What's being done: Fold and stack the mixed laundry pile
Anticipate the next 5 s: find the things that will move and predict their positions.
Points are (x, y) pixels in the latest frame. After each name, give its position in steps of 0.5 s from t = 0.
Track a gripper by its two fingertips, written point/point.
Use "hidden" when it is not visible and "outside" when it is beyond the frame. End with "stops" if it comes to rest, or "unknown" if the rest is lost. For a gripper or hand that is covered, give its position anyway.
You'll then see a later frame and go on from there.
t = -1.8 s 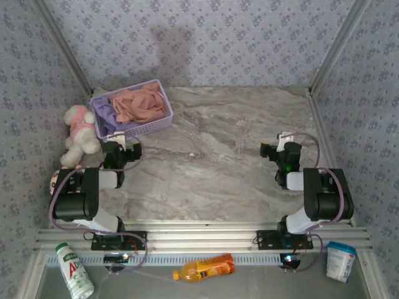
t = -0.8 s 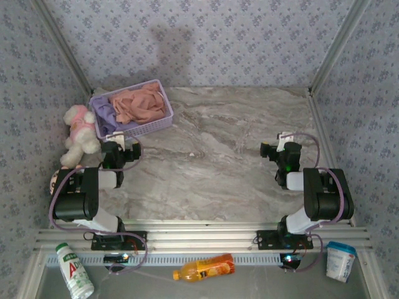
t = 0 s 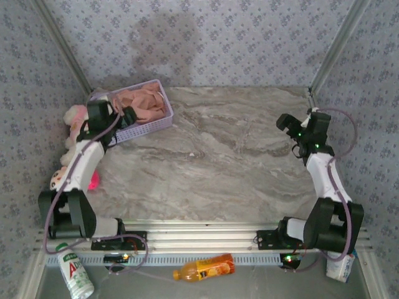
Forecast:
pink drawstring shorts: (140, 105) (141, 104) (150, 98) (187, 83) (231, 133) (242, 147) (240, 147) (238, 145) (243, 143) (247, 141) (247, 139)
robot's left gripper: (110, 123)/(130, 113) (117, 110)/(133, 99) (136, 87)/(137, 86) (199, 59)/(199, 59) (208, 131)/(226, 128) (214, 151)/(232, 155) (225, 165)/(225, 165) (219, 158)/(219, 158) (217, 136)/(217, 136) (202, 102)/(208, 103) (181, 134)/(202, 137)
robot's right gripper: (282, 119)/(300, 131) (264, 115)/(282, 126) (265, 113)/(284, 124) (284, 111)/(302, 125) (289, 125)/(306, 141) (271, 141)/(286, 153) (273, 149)/(274, 150) (250, 149)/(261, 153) (282, 117)/(283, 117) (296, 95)/(301, 98) (273, 135)/(290, 146)

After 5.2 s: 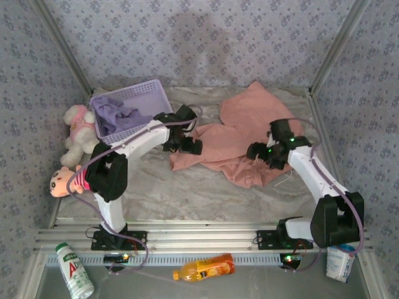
pink drawstring shorts: (246, 137) (247, 136) (248, 108) (246, 97) (238, 113) (224, 140) (221, 146) (224, 148) stops
robot's left gripper: (175, 150)/(196, 152) (172, 165)/(188, 164) (193, 125)/(194, 125) (183, 45)/(184, 45) (187, 135)/(188, 134) (165, 140)/(185, 134) (182, 156)/(194, 155) (187, 180)/(200, 180) (173, 137)/(191, 131) (172, 167)/(190, 165) (172, 201)/(186, 204)
robot's right gripper: (251, 156)/(269, 163) (254, 182)/(260, 183) (280, 143)/(280, 143) (310, 42)/(310, 43) (276, 137)/(276, 138) (264, 148)/(277, 157) (274, 138)/(282, 145) (271, 119)/(280, 127) (270, 133)/(288, 143) (267, 173)/(281, 183) (270, 172)/(271, 172)

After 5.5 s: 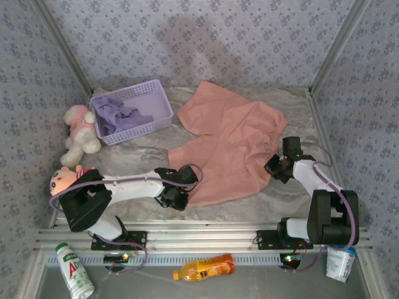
pink drawstring shorts: (227, 146) (231, 141) (226, 121) (236, 118) (236, 118) (228, 130) (227, 138) (230, 143) (232, 146) stops
robot's left gripper: (177, 205)/(181, 206) (176, 175)/(176, 175) (182, 103)/(182, 103) (188, 88)/(207, 84) (192, 92)/(213, 90) (184, 133)/(205, 131) (199, 126)/(206, 125) (201, 147)/(205, 146) (199, 153)/(211, 152) (213, 145)/(213, 145) (219, 157)/(219, 157)
robot's right gripper: (268, 171)/(269, 171) (265, 180)/(266, 181) (276, 144)/(276, 145) (292, 108)/(296, 123) (269, 113)/(279, 121) (248, 143)/(259, 147) (252, 158)/(263, 162) (266, 156)/(273, 165) (276, 138)/(292, 152) (274, 160)/(286, 170) (279, 158)/(281, 160)

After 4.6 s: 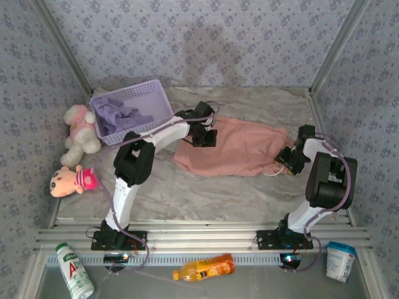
pink drawstring shorts: (233, 146) (234, 146) (228, 146) (223, 146) (217, 146) (210, 147) (207, 148) (206, 148) (204, 147) (206, 145) (215, 143)
robot's left gripper: (213, 146)/(213, 146) (222, 158)/(222, 158) (218, 148)/(229, 148) (187, 165)/(192, 164) (197, 166)/(198, 166) (183, 164)/(191, 162) (174, 149)/(185, 147) (207, 144)/(213, 144) (185, 138)/(192, 137) (200, 140)/(208, 139) (195, 158)/(203, 157)
robot's right gripper: (276, 162)/(285, 169) (281, 157)/(283, 159) (299, 154)/(301, 155) (280, 139)/(282, 139) (233, 130)/(235, 130) (201, 140)/(216, 138) (227, 136)/(234, 138) (222, 135)/(230, 139) (221, 139)/(232, 144) (219, 128)/(226, 130) (236, 132)/(241, 136)

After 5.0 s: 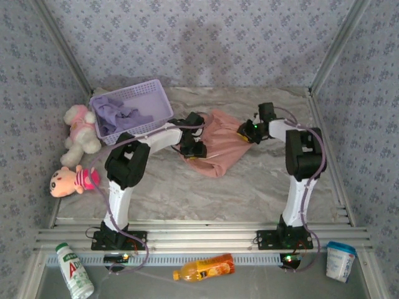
pink drawstring shorts: (215, 143) (223, 148) (223, 148) (226, 148) (229, 147) (254, 143) (285, 140) (294, 138) stops
purple shirt: (118, 116) (118, 116) (118, 116) (118, 116) (118, 116) (118, 116) (118, 116) (119, 117) (123, 110) (172, 90) (223, 144)
robot's left gripper: (195, 158)/(203, 157) (197, 133)/(208, 133) (214, 162)/(219, 163) (195, 148)/(213, 147) (148, 131)/(168, 123) (140, 135)/(159, 124) (116, 126)/(134, 113) (107, 119)/(120, 110) (120, 95)/(120, 95) (166, 56)/(167, 56) (197, 117)/(209, 114)
robot's right gripper: (238, 133)/(242, 137) (243, 139)/(248, 143) (236, 138)/(242, 142) (232, 136)/(247, 143) (214, 157)/(233, 153) (255, 147)/(275, 147) (276, 144)/(295, 149) (279, 118)/(295, 131) (282, 119)/(300, 131) (283, 112)/(300, 125) (273, 118)/(291, 129)

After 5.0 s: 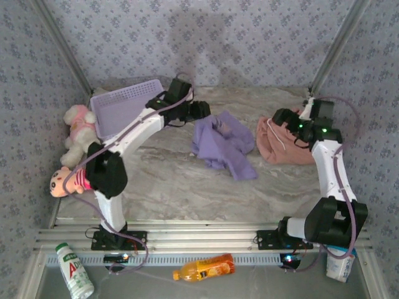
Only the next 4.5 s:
purple shirt: (223, 143) (224, 147) (224, 146) (224, 143) (226, 134) (216, 139) (202, 149) (192, 156) stops
robot's left gripper: (198, 115)/(208, 112) (183, 142)/(201, 135) (185, 157)/(199, 152) (205, 154)/(222, 159) (211, 137)/(211, 137) (202, 78)/(202, 78) (200, 108)/(207, 108) (198, 141)/(218, 140) (177, 166)/(194, 170) (185, 160)/(185, 160)
robot's right gripper: (276, 117)/(294, 128) (225, 162)/(242, 160) (232, 175)/(232, 174) (243, 148)/(244, 148) (251, 119)/(252, 119) (278, 59)/(279, 59) (283, 82)/(284, 82) (254, 124)/(255, 125) (218, 158)/(226, 158) (222, 156)/(223, 156)

